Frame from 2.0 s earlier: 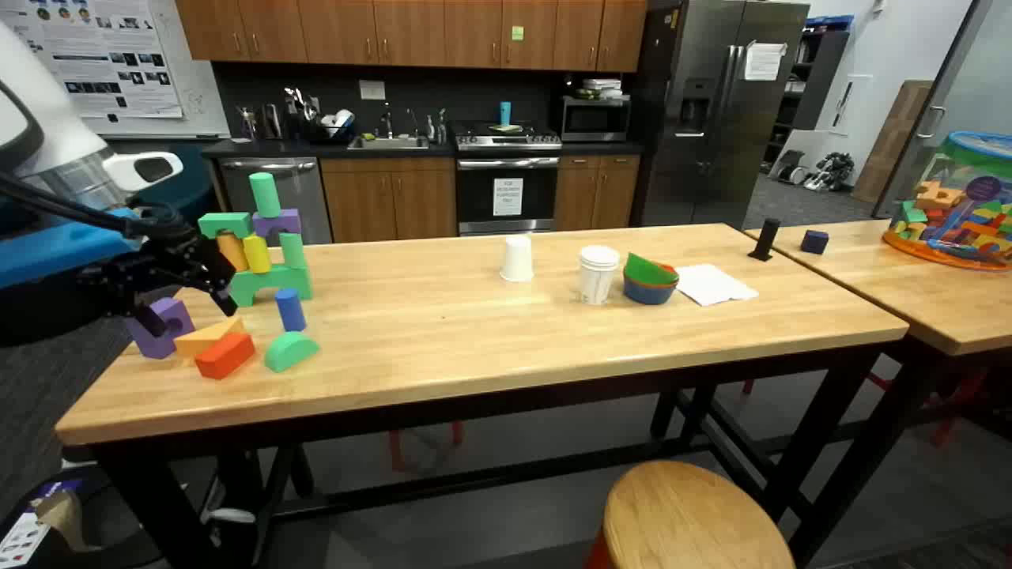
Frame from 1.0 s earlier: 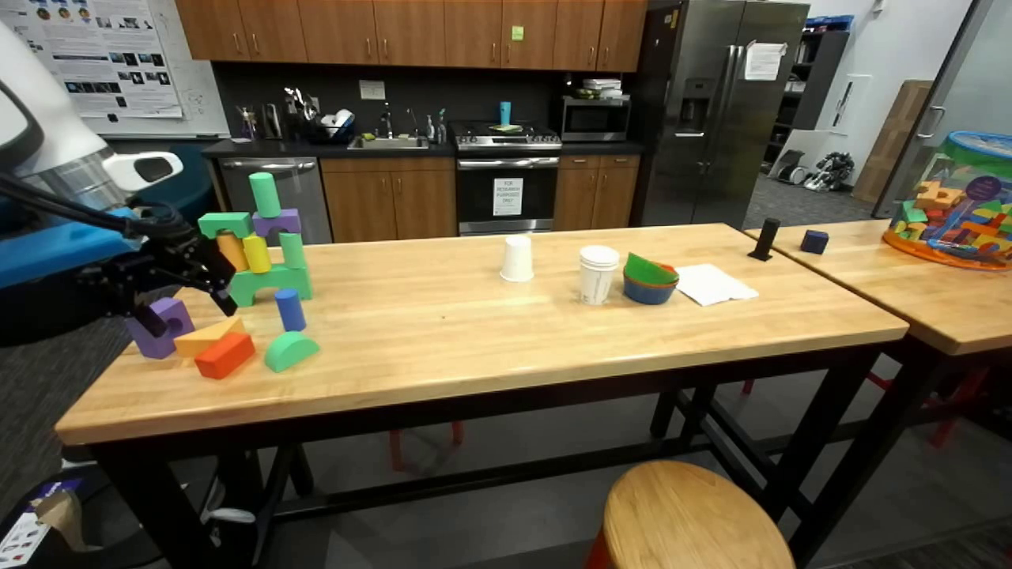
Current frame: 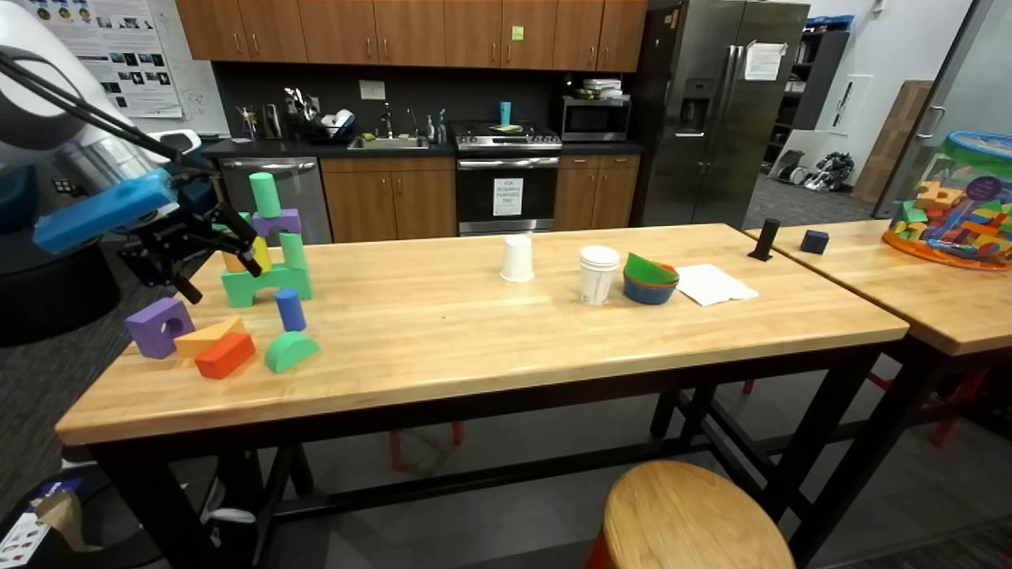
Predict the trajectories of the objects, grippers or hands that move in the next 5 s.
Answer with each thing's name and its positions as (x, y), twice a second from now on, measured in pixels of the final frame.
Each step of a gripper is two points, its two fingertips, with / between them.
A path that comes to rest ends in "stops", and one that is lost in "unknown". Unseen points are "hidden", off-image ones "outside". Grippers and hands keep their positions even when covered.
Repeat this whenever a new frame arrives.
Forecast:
gripper: (258, 276)/(203, 301) (259, 280)/(203, 292) (275, 267)/(224, 278) (281, 279)/(230, 291) (291, 280)/(242, 296) (293, 277)/(247, 292) (293, 277)/(247, 291) (292, 295)/(246, 306) (300, 295)/(255, 302) (309, 294)/(265, 301) (318, 298)/(277, 304)

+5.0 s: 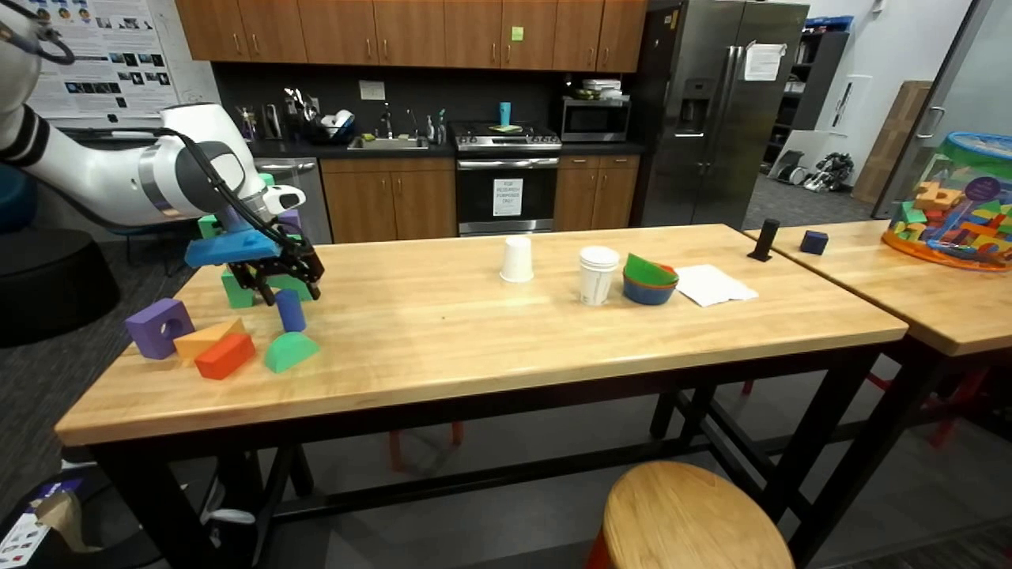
blue cylinder block: (291, 310) (295, 311) (296, 306) (296, 301) (280, 265) (270, 241) (273, 244) (275, 247) (265, 249) (246, 247) (243, 248)
gripper: (318, 298)/(277, 304) (310, 303)/(292, 305) (310, 303)/(292, 306) (310, 293)/(291, 296) (291, 254)/(270, 258) (283, 224)/(261, 231) (270, 218)/(250, 227) (276, 223)/(255, 231) (276, 242)/(255, 250) (248, 237)/(229, 247) (242, 238)/(224, 248)

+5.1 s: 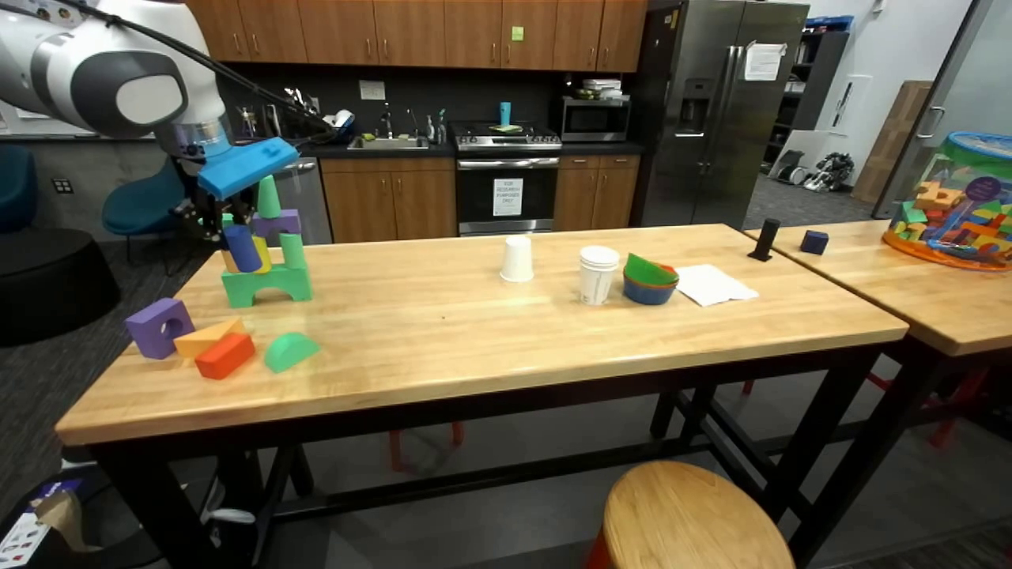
blue cylinder block: (243, 248) (236, 250) (212, 218) (210, 200) (208, 194) (202, 197) (196, 202) (182, 197) (176, 173) (175, 164) (176, 164)
gripper: (244, 239)/(226, 250) (238, 241)/(222, 253) (209, 211)/(193, 222) (209, 194)/(195, 205) (205, 187)/(192, 197) (206, 189)/(193, 199) (194, 197)/(181, 207) (178, 199)/(166, 209) (168, 154)/(157, 163) stops

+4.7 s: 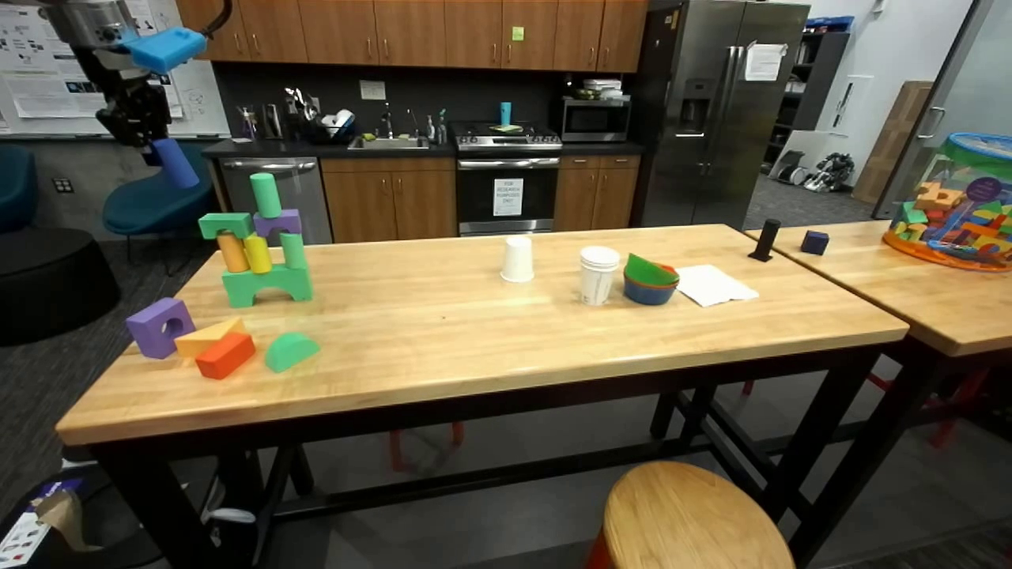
blue cylinder block: (175, 163) (177, 166) (182, 163) (188, 170) (191, 173) (203, 177) (209, 179) (198, 174) (186, 170) stops
gripper: (169, 158)/(159, 168) (171, 160)/(160, 169) (176, 158)/(166, 168) (181, 165)/(171, 174) (183, 169)/(175, 179) (188, 173)/(180, 182) (212, 178)/(206, 186) (193, 179)/(189, 186) (163, 166)/(159, 172) (168, 164)/(164, 170) (171, 166)/(168, 173)

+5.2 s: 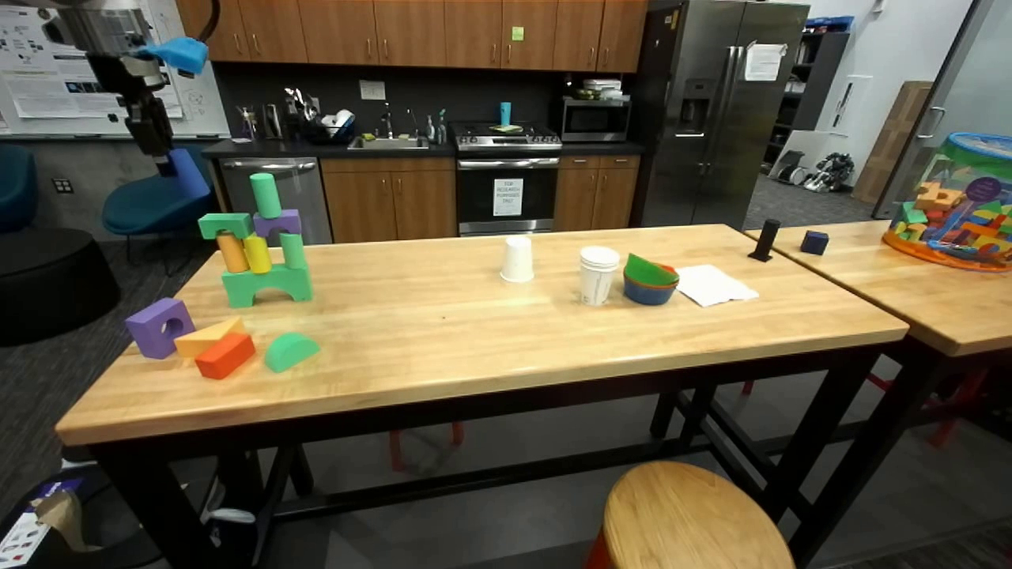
blue cylinder block: (188, 174) (192, 179) (196, 183) (200, 187) (204, 191) (209, 189) (213, 187) (218, 187) stops
gripper: (175, 171)/(173, 178) (179, 176)/(177, 184) (183, 182)/(180, 189) (186, 185)/(183, 193) (191, 187)/(188, 195) (199, 188)/(196, 195) (200, 184)/(197, 191) (207, 184)/(204, 190) stops

